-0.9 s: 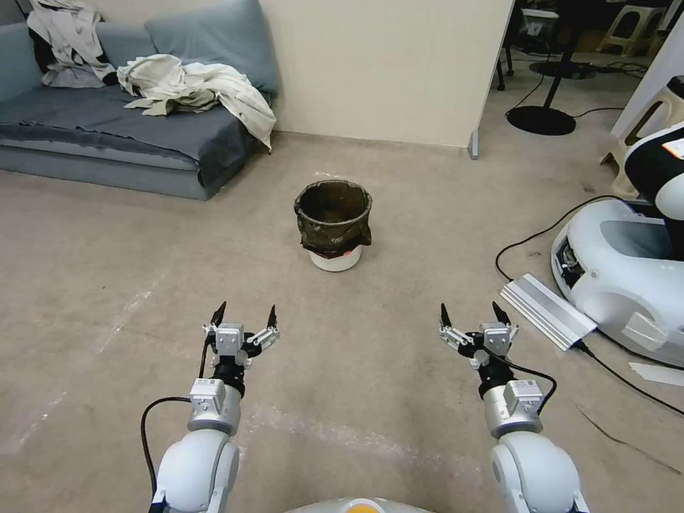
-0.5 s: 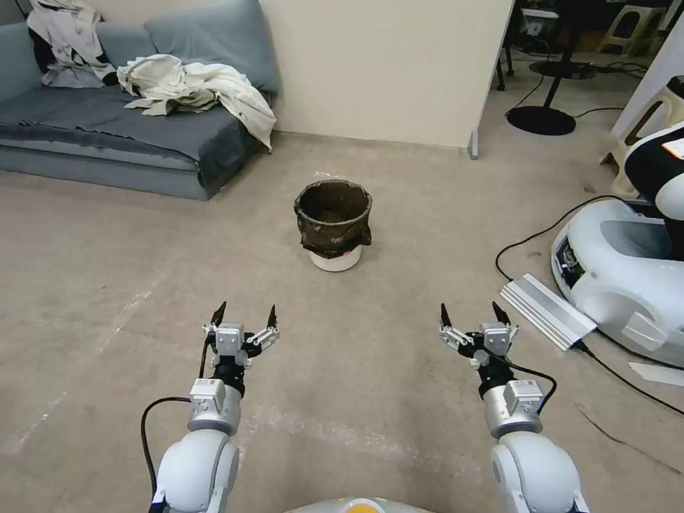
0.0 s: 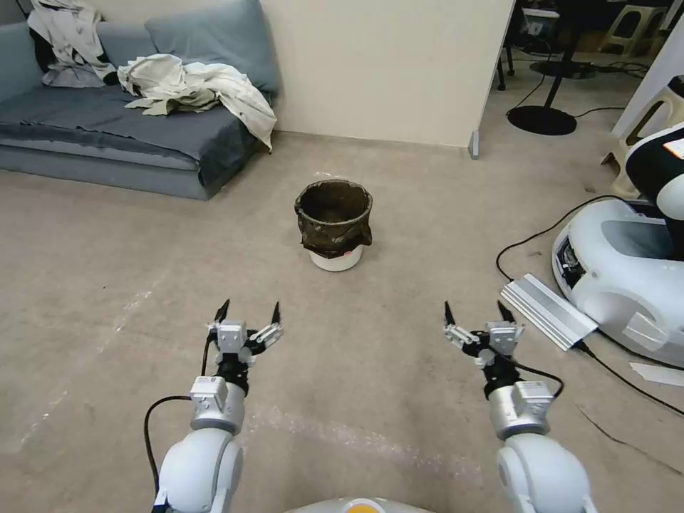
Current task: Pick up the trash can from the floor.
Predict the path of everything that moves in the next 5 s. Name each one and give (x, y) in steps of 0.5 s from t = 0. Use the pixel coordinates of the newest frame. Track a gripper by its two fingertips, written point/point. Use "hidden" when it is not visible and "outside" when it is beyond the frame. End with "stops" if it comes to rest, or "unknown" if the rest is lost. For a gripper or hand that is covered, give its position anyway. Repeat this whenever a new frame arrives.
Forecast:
trash can with dark liner: (333, 224) (333, 224) (333, 224) (333, 230) (333, 235) (332, 256) (330, 286) (330, 311) stops
robot's left gripper: (234, 298)/(284, 298) (227, 279)/(281, 277) (218, 280)/(272, 278) (214, 284)/(268, 281) (213, 284)/(267, 281) (214, 283)/(268, 280) (215, 282)/(268, 279) (215, 282)/(268, 279) (226, 276)/(275, 273) (255, 278)/(295, 273) (255, 273)/(295, 269)
robot's right gripper: (504, 295)/(451, 296) (532, 284)/(472, 282) (523, 269)/(468, 270) (520, 270)/(467, 271) (518, 271)/(466, 272) (515, 273)/(462, 274) (513, 272)/(461, 273) (511, 270)/(459, 272) (510, 267)/(458, 269) (503, 270)/(452, 274) (499, 274)/(448, 277)

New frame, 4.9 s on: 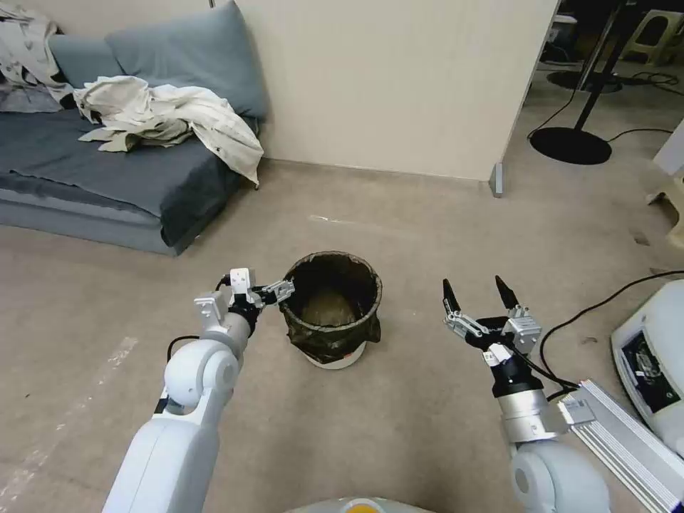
trash can with dark liner: (330, 309) (330, 309) (330, 309) (330, 309) (330, 309) (330, 309) (330, 311) (327, 313) (321, 309) (319, 305) (317, 300)
robot's left gripper: (256, 274)/(296, 269) (259, 285)/(297, 282) (269, 295)/(306, 294) (278, 292)/(315, 290) (275, 297)/(311, 294) (277, 303)/(306, 301) (286, 306)/(294, 305) (283, 304)/(285, 304) (277, 288)/(278, 288) (271, 282)/(272, 282) (269, 285)/(270, 285)

